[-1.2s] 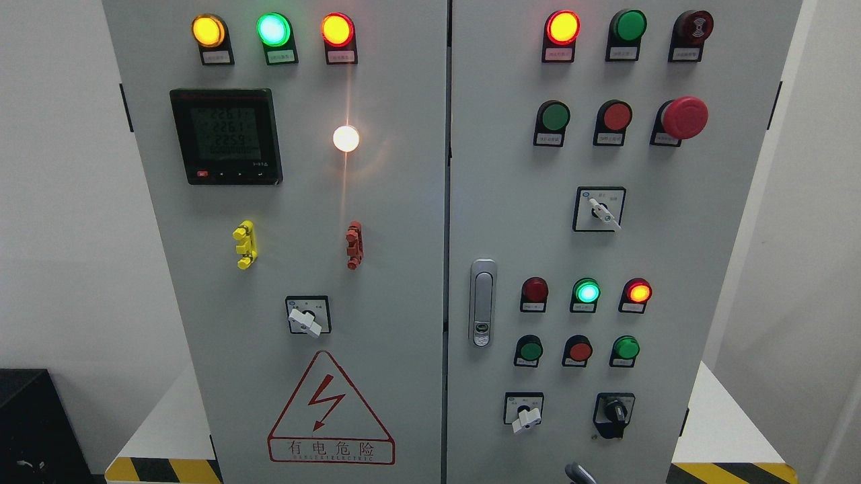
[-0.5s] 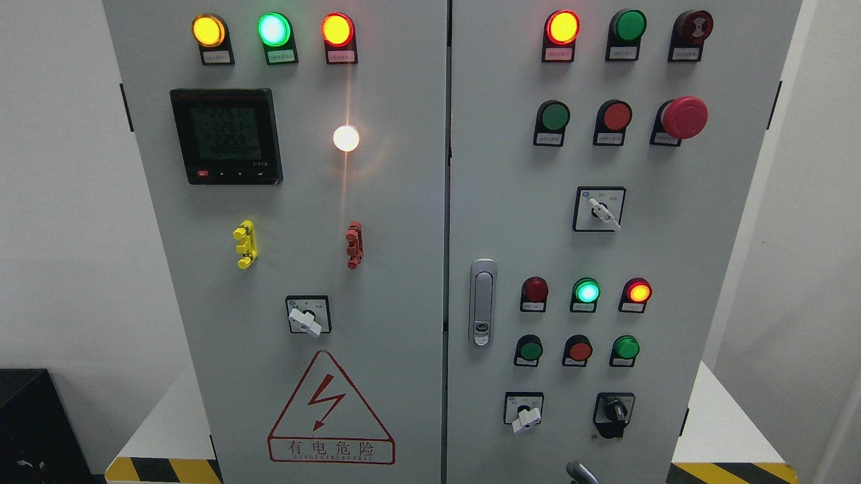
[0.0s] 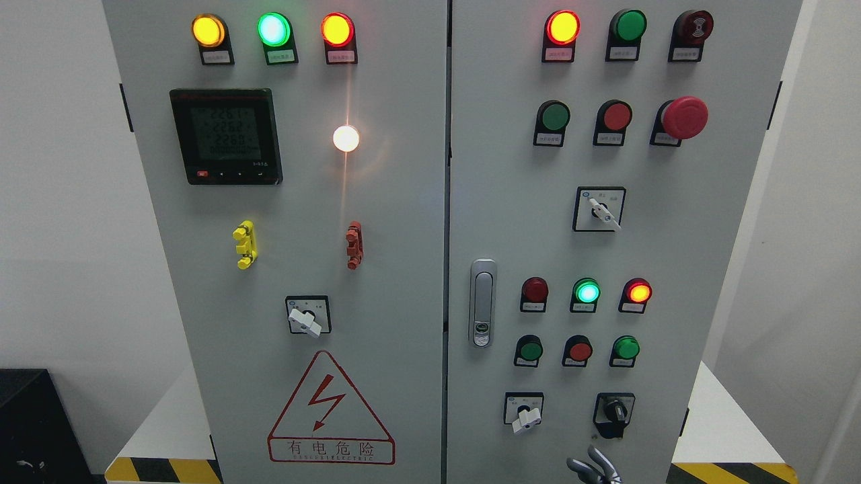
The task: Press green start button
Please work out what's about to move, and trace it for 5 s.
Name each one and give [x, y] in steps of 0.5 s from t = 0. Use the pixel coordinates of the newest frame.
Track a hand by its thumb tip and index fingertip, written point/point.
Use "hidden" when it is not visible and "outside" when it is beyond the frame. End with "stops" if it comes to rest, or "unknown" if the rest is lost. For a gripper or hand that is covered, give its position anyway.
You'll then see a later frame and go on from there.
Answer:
robot hand: [569, 483]/[591, 449] [562, 483]/[601, 419] [540, 480]/[586, 398] [517, 475]/[571, 376] [506, 467]/[558, 365] [500, 457]/[548, 362] [496, 450]/[541, 358] [491, 442]/[534, 352] stops

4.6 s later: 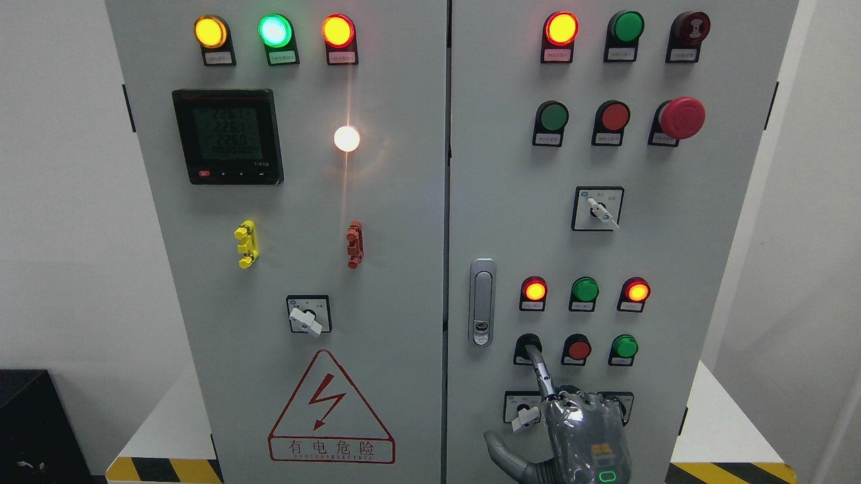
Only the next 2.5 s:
robot hand: [487, 434]/[529, 347] [488, 438]/[528, 351] [491, 444]/[531, 357] [509, 449]/[553, 365] [545, 453]/[587, 378] [572, 468]/[596, 387]

